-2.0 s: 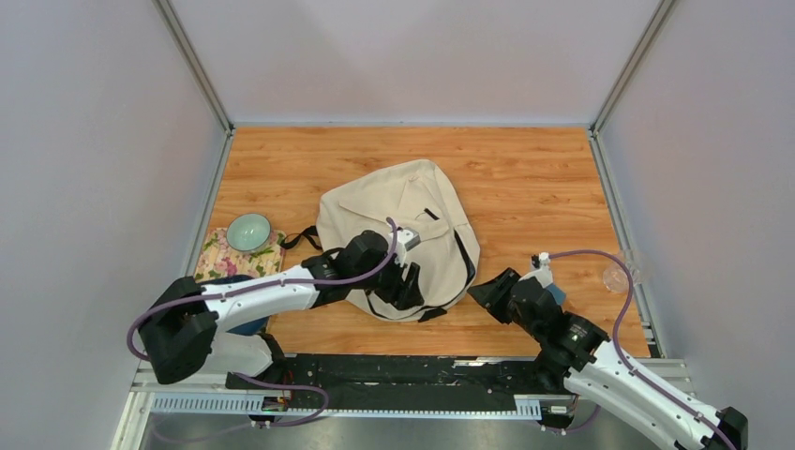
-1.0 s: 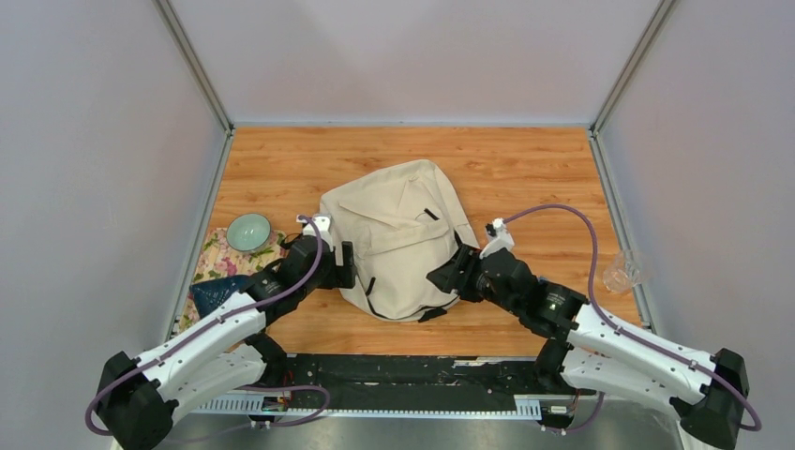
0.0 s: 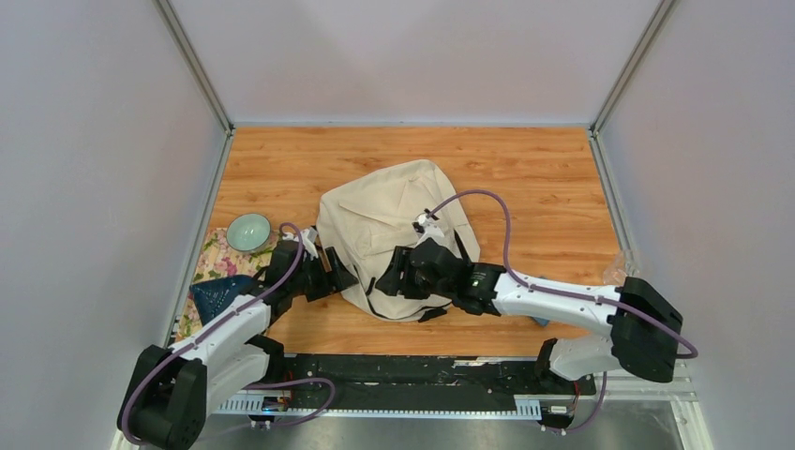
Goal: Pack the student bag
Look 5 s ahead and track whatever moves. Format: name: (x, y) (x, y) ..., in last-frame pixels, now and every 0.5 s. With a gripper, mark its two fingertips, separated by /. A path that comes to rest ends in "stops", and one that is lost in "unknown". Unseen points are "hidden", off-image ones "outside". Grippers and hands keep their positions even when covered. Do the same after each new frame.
robot's left gripper: (335, 288)/(356, 280) (348, 287)/(351, 286) (351, 287)/(351, 287) (352, 287)/(352, 287) (352, 286)/(352, 286) (353, 287)/(353, 287) (354, 288)/(354, 288) (355, 288)/(355, 288) (355, 288)/(355, 288) (355, 286)/(355, 286) (346, 293)/(357, 288)
robot's right gripper: (377, 284)/(394, 286) (370, 289)/(383, 291) (368, 281)/(377, 283) (367, 278)/(373, 280) (371, 279)/(372, 280) (378, 280)/(378, 280) (373, 295)/(373, 295) (379, 303)/(379, 303) (387, 306)/(387, 306) (391, 306)/(391, 306) (393, 310)/(393, 310)

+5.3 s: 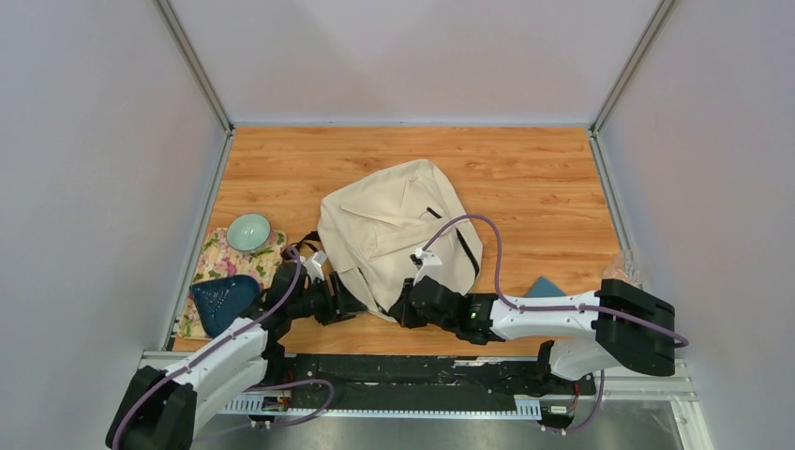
robot's left gripper: (355, 313)/(366, 307) (376, 288)/(376, 288) (372, 283)/(372, 283) (366, 280)/(366, 280) stops
robot's right gripper: (390, 311)/(390, 311) (389, 308)/(389, 308) (389, 304)/(389, 304) (419, 314)/(419, 314) (384, 275)/(397, 277) (374, 278)/(385, 281) (373, 275)/(377, 276) (386, 278)/(386, 278) (388, 287)/(388, 287) (406, 300)/(406, 300) (391, 279)/(402, 281)

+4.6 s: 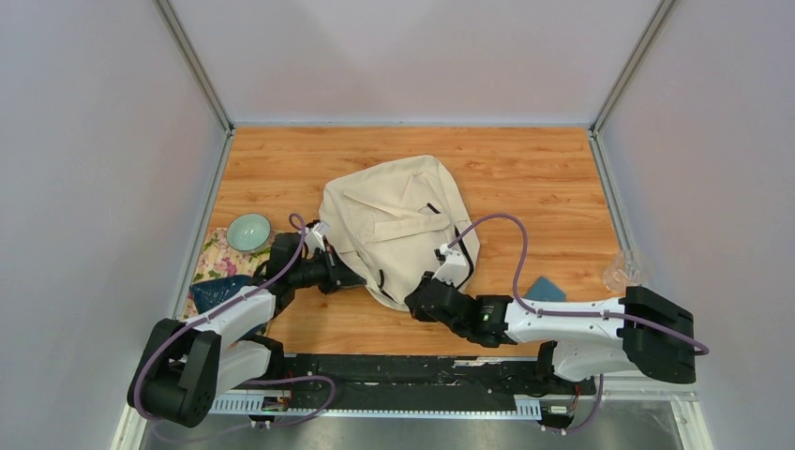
robot's right gripper: (406, 299)/(407, 299) (385, 273)/(396, 275) (372, 278)/(383, 282) (373, 279)/(380, 282) (381, 279)/(381, 279) (385, 280)/(385, 280) stops

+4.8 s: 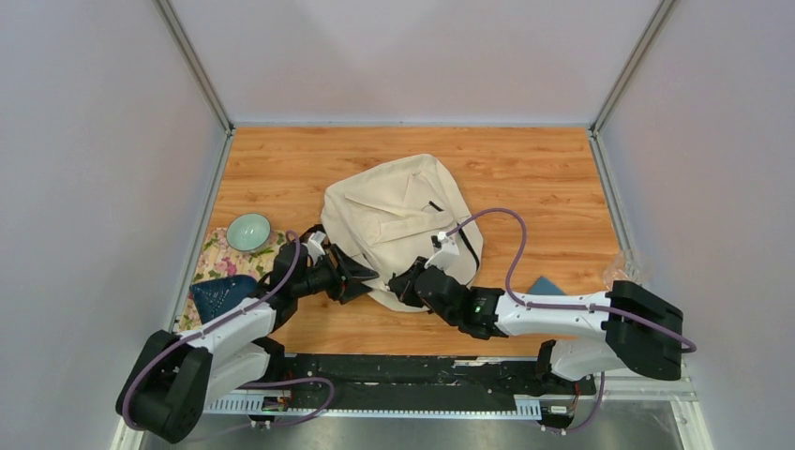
robot's left gripper: (371, 286)/(377, 273) (376, 279)/(376, 279) (375, 277)/(375, 277) (370, 272)/(370, 272) (363, 271)/(363, 271) (350, 272)/(360, 260) (369, 303)/(380, 290) (384, 297)/(384, 297) (358, 289)/(358, 289) (340, 267)/(356, 262) (384, 282)/(403, 299)
robot's right gripper: (391, 281)/(391, 281) (394, 286)/(394, 286) (402, 293)/(402, 293) (422, 297)/(422, 297) (440, 301)/(440, 301) (445, 302)/(445, 302) (439, 303)/(439, 303) (436, 301)/(436, 301) (461, 283)/(461, 283) stops

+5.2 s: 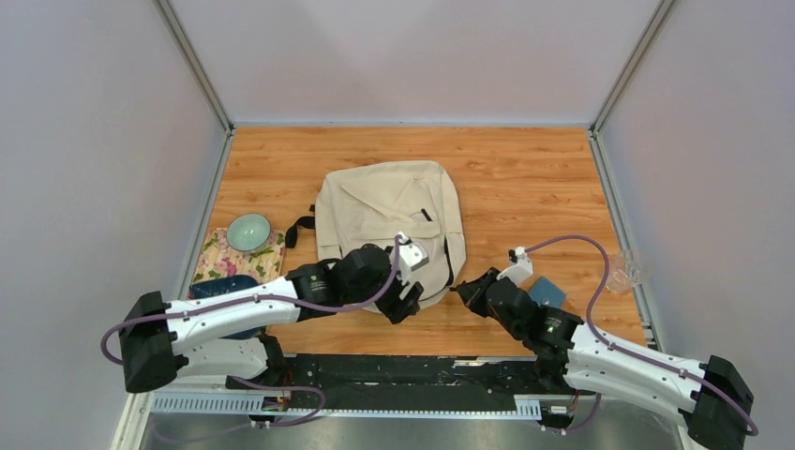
robot's left gripper: (402, 283)/(418, 307) (418, 290)/(427, 318) (428, 306)/(428, 306) (410, 319)/(410, 319) (409, 293)/(423, 320) (418, 287)/(431, 317) (419, 281)/(428, 305) (420, 291)/(420, 291) (403, 309)/(403, 309) (396, 295)/(410, 317) (419, 292)/(429, 307)
robot's right gripper: (458, 287)/(458, 287) (460, 286)/(460, 286) (457, 287)/(457, 287) (452, 273)/(452, 273) (450, 274)/(450, 274) (451, 274)/(451, 274) (451, 275)/(451, 275) (450, 274)/(450, 274) (438, 264)/(438, 264) (428, 272)/(428, 272) (435, 274)/(435, 274)

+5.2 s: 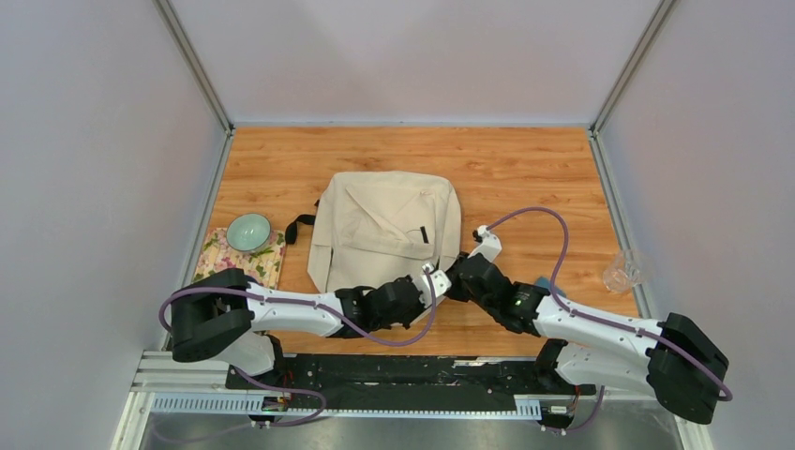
robot's left gripper: (424, 301)/(424, 301) (418, 315)/(418, 315) (414, 316)/(414, 316) (419, 301)/(427, 313) (420, 306)/(425, 312) (425, 310)/(425, 310) (425, 314)/(425, 314) (423, 319)/(423, 319) (423, 324)/(423, 324) (425, 324)/(426, 326) (420, 294)/(433, 319)
robot's right gripper: (438, 277)/(438, 277) (438, 285)/(438, 285) (430, 278)/(430, 278) (429, 285)/(429, 285) (435, 286)/(435, 286) (437, 288)/(437, 288) (433, 286)/(433, 286) (429, 280)/(429, 280) (439, 263)/(439, 263) (446, 266)/(454, 268) (444, 271)/(462, 278)

